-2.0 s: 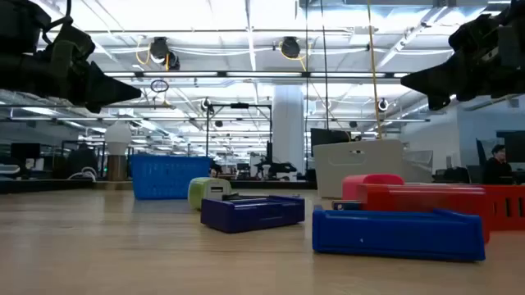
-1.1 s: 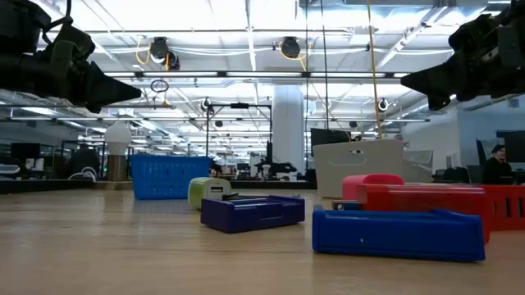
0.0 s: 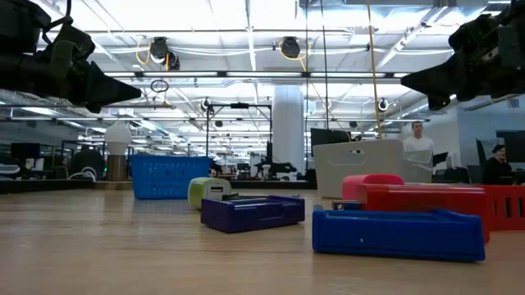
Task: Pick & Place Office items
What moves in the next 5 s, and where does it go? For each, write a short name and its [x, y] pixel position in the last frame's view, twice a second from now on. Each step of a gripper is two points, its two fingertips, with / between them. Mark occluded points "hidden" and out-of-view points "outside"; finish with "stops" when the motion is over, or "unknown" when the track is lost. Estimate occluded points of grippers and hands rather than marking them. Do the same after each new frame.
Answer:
robot's left gripper: [141, 93]/[141, 93] [141, 93]/[141, 93] [141, 90]/[141, 89] [142, 71]/[142, 70] [142, 77]/[142, 76] [140, 91]/[140, 90] [126, 80]/[125, 79] [123, 79]/[122, 78] [129, 90]/[128, 89] [132, 94]/[132, 93] [132, 94]/[131, 93]
robot's right gripper: [401, 109]/[401, 109] [401, 109]/[401, 109] [401, 109]/[401, 109] [400, 99]/[400, 99] [406, 108]/[406, 108] [400, 119]/[400, 119] [396, 125]/[396, 125] [384, 55]/[384, 55] [400, 37]/[398, 38] [485, 60]/[435, 82] [508, 159]/[418, 152]

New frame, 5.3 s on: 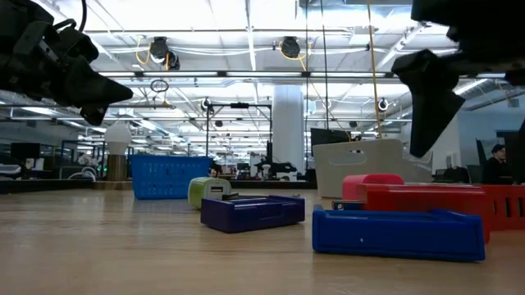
red slotted stapler: [487, 207] [484, 203] [477, 198] [469, 168] [462, 107] [453, 59] [444, 57] [435, 55] [425, 45] [390, 44] [374, 93]
robot's right gripper: [481, 198]/[406, 173] [497, 231]/[414, 198] [487, 249]/[410, 212] [487, 250]/[411, 218] [471, 240]/[413, 215] [454, 40]/[394, 55] outside/[380, 2] [413, 50]/[400, 61] [413, 52]/[404, 63] [379, 49]/[378, 55] [369, 112]/[370, 112]

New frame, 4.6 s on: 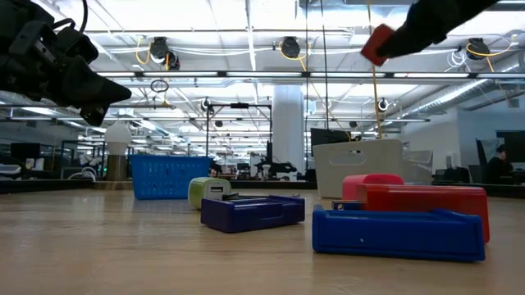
red slotted stapler: [381, 46] [372, 105] [373, 147] hidden hidden hidden hidden hidden hidden hidden hidden
grey plastic basket: [372, 170] [372, 170] [372, 170] [372, 170] [377, 169] [384, 169] stops
robot's right gripper: [374, 63]/[375, 66] [370, 124]/[370, 123] [374, 168]/[370, 162] [374, 187]/[368, 179] [384, 204]/[376, 193] [382, 201]/[374, 189] [367, 139]/[363, 137] [369, 50]/[364, 57] [377, 70]/[376, 70] [383, 97]/[383, 97] [383, 93]/[383, 93]

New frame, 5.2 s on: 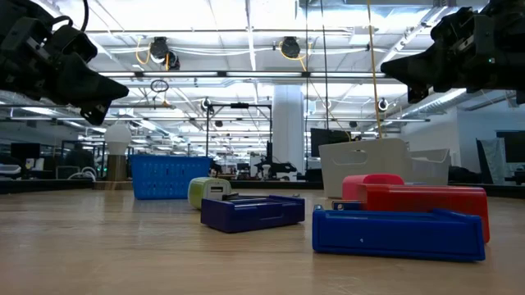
black self-inking stamp: [258, 205] [258, 205] [258, 205] [258, 205] [258, 205] [258, 205] [265, 196] [268, 192] [268, 191] [267, 99] hidden
robot's left gripper: [127, 92]/[126, 91] [131, 93]/[130, 92] [168, 66]/[168, 65] [232, 57]/[232, 56] [268, 113]/[269, 107] [271, 157]/[259, 158] [257, 186]/[239, 193] [267, 191]/[250, 199] [262, 193]/[258, 195] [264, 101]/[260, 100] outside

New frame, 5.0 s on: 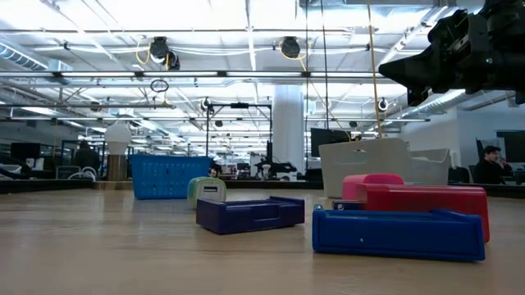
black self-inking stamp: hidden hidden [138, 15] [131, 29] [128, 40] [138, 47] [156, 81] [169, 144] [163, 177] [167, 187] [167, 188]
robot's left gripper: outside outside [137, 29]/[135, 26] [131, 44]/[129, 41] [132, 42]/[130, 39] [141, 40]/[140, 36] [161, 80]/[162, 79] [172, 150]/[174, 150] [172, 182]/[174, 183] [175, 175]/[179, 175] [179, 66]/[178, 61]
robot's right gripper: [381, 96]/[381, 96] [381, 97]/[381, 97] [381, 97]/[381, 97] [381, 100]/[381, 100] [381, 100]/[381, 100] [381, 100]/[381, 100] [381, 100]/[381, 100] [382, 103]/[381, 104] [382, 104]/[382, 105] [382, 105]/[382, 105] [382, 110]/[382, 111]

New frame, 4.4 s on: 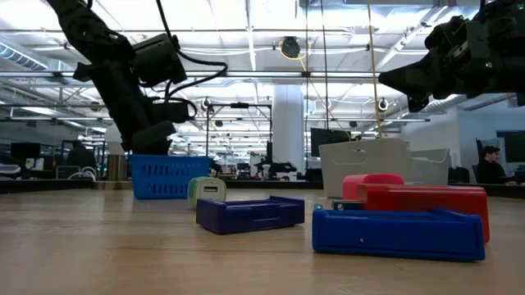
robot's left gripper: [172, 183]/[175, 184] [185, 90]/[185, 85] [163, 30]/[162, 30] [154, 64]/[154, 64] [141, 92]/[141, 92] [131, 83]/[131, 83] [122, 68]/[122, 68] [125, 74]/[124, 74] stops
robot's right gripper: [382, 105]/[382, 105] [382, 109]/[382, 109] [381, 101]/[381, 101] [392, 68]/[392, 68] [392, 76]/[392, 76] [391, 86]/[391, 87] [387, 92]/[387, 92] [365, 100]/[365, 100] [338, 81]/[335, 82] [358, 121]/[337, 121] [372, 149]/[334, 147]

